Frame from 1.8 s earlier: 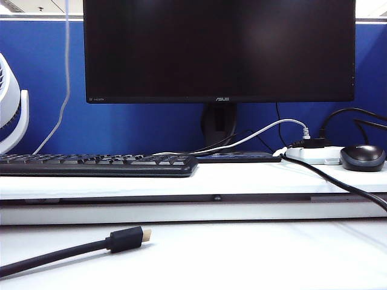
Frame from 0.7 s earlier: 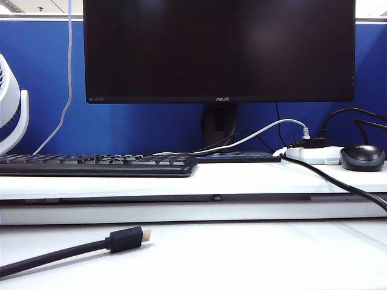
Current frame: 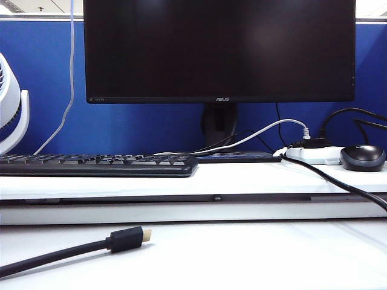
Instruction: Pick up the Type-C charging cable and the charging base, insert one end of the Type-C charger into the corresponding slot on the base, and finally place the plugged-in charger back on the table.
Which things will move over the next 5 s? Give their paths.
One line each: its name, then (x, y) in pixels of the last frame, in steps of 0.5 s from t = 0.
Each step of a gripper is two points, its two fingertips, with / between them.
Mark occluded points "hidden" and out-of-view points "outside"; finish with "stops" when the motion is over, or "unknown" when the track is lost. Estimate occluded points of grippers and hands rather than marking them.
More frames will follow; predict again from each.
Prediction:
white charging base: hidden hidden hidden hidden hidden hidden (201, 1) (225, 70) (237, 138) (245, 159) (249, 162)
white Type-C cable: (72, 85) (65, 83) (63, 83) (74, 84) (117, 86) (172, 99) (215, 127) (212, 143) (193, 151) (185, 152) (184, 153)
robot's right gripper: outside outside outside outside outside outside outside (214, 59)/(228, 63) (228, 149)/(245, 151) (215, 76)/(226, 79) outside

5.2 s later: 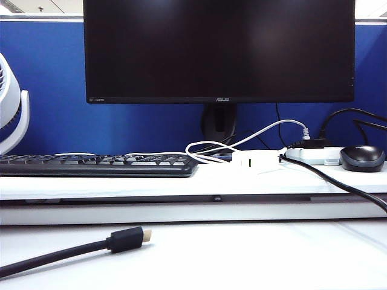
robot's left gripper: outside outside outside outside (5, 12)/(5, 12) (5, 95)/(6, 95) (0, 132)/(0, 132) outside stops
robot's right gripper: outside outside outside outside outside outside (290, 101)/(290, 101) (320, 128)/(322, 128) outside outside outside

